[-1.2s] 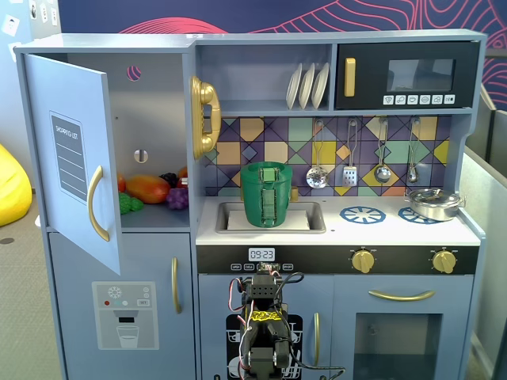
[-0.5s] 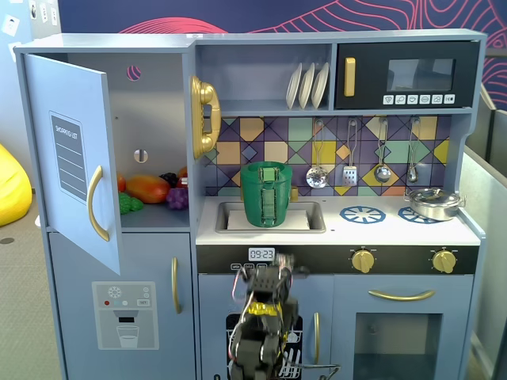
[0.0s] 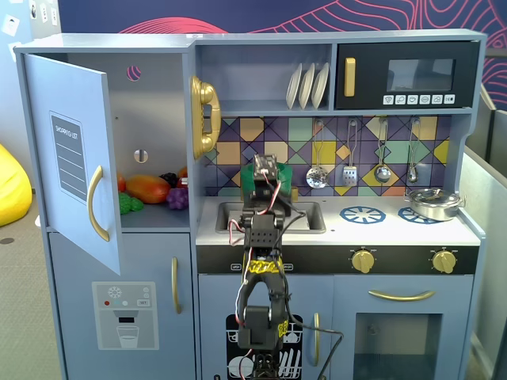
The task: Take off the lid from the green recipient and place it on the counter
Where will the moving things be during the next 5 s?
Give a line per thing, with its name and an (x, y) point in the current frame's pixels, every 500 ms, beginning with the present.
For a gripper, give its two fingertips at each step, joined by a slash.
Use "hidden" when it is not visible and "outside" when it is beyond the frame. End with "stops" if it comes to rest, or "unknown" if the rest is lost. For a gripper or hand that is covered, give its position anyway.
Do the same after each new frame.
green lid: (266, 171) (266, 171) (266, 171) (267, 171) (267, 170) (284, 162) (330, 168) (356, 189) (358, 214) (357, 218) (356, 218)
black robot gripper: (260, 184)/(280, 184) (261, 179)/(280, 179) (261, 174)/(281, 174) (262, 172)/(279, 172) (263, 171)/(276, 171) (276, 162)/(288, 163) (319, 169)/(331, 171) (343, 190)/(355, 192) (345, 213)/(357, 216) (342, 215)/(357, 218) (315, 228)/(331, 231)

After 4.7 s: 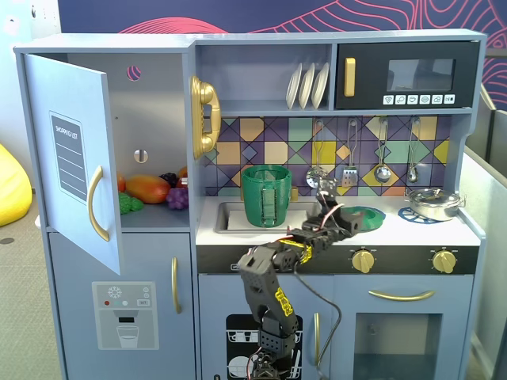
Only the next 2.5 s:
black robot gripper: (341, 213)/(357, 217) (298, 238)/(313, 241) (269, 261)/(280, 262) (261, 273)/(269, 273) stops

